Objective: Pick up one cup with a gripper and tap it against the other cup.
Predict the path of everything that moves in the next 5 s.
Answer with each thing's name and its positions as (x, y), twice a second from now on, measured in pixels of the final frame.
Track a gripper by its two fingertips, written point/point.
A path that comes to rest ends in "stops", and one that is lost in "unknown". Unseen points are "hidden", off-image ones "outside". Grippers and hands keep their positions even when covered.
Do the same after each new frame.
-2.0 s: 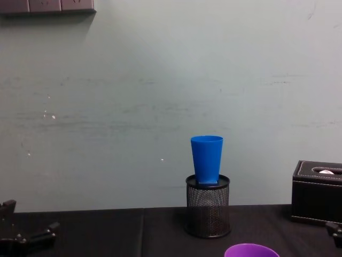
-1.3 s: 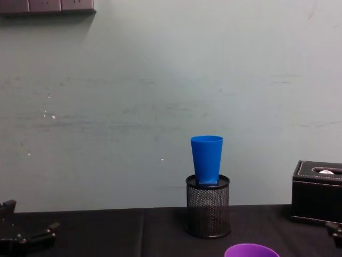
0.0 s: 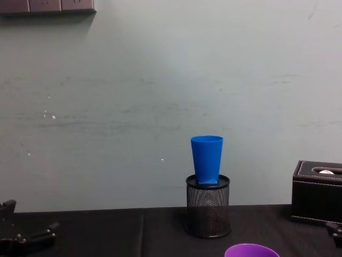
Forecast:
purple plastic cup: (252, 253) (252, 253) (252, 253) (252, 253) (252, 253) (252, 253) (252, 253) (252, 253) (252, 252) (253, 252) (251, 244)
robot's right gripper: (329, 229)/outside (329, 229)/outside (329, 229)/outside (329, 217)/outside (335, 246)/outside outside/(303, 253) outside/(267, 255) outside/(247, 246) outside/(244, 247) outside/(242, 249) outside/(241, 242)

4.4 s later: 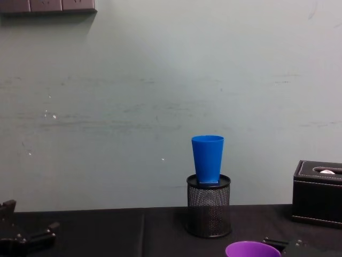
purple plastic cup: (253, 252) (252, 248) (249, 225) (244, 184) (241, 175) (240, 173) stops
robot's right gripper: outside/(243, 248) outside/(241, 248) (225, 215)/(239, 196) (220, 165)/(235, 151) (218, 158)/(233, 145) stops

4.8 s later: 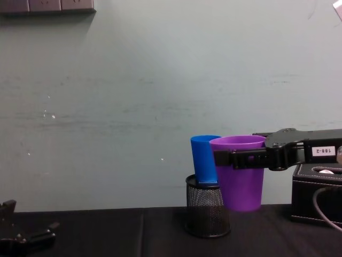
purple plastic cup: (239, 171) (239, 171) (239, 171) (239, 171) (239, 167) (230, 153) (220, 143) (214, 138) (211, 136) stops
robot's right gripper: (216, 158)/(231, 145) (216, 158)/(231, 145) (216, 158)/(231, 145) (216, 158)/(231, 145) (216, 155)/(231, 141) (206, 138)/(223, 127) (200, 128)/(218, 120) (193, 125)/(213, 118) (192, 124)/(212, 117) (192, 122)/(211, 115) (190, 122)/(209, 116)

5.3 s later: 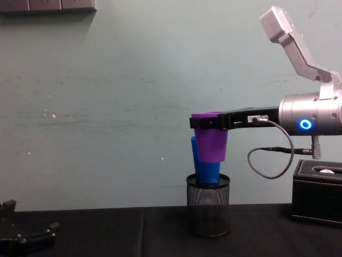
purple plastic cup: (210, 136) (215, 137) (214, 135) (215, 135) (215, 134) (214, 134) (214, 134) (214, 134) (215, 135) (215, 137) (219, 141)
robot's right gripper: (192, 123)/(212, 118) (197, 124)/(217, 119) (196, 123)/(217, 118) (197, 122)/(218, 117) (197, 122)/(218, 117) (196, 122)/(218, 116) (197, 122)/(218, 116) (197, 122)/(218, 116) (197, 123)/(218, 117) (196, 124)/(217, 118) (200, 128)/(220, 122)

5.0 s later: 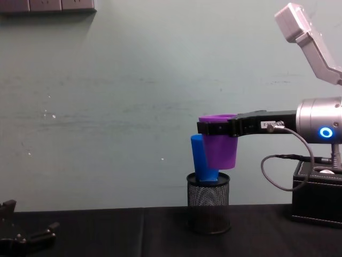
purple plastic cup: (219, 141) (223, 148) (229, 157) (229, 166) (230, 175) (229, 179) (229, 179) (229, 179) (229, 179) (229, 179) (230, 183)
robot's right gripper: (200, 128)/(220, 122) (202, 134)/(222, 127) (208, 144)/(227, 136) (209, 152)/(227, 143) (208, 163)/(226, 152) (206, 166)/(223, 155) stops

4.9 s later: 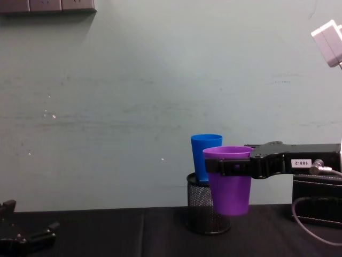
purple plastic cup: (229, 179) (236, 199) (250, 233) (246, 240) (245, 244) (245, 248) stops
robot's right gripper: (207, 166)/(224, 154) (214, 188)/(229, 171) (227, 238)/(240, 216) (223, 247)/(237, 224) outside/(236, 235) outside/(236, 243) outside/(238, 241) (221, 250)/(241, 221) (249, 203)/(282, 188) (262, 227)/(299, 211) (262, 225)/(298, 210)

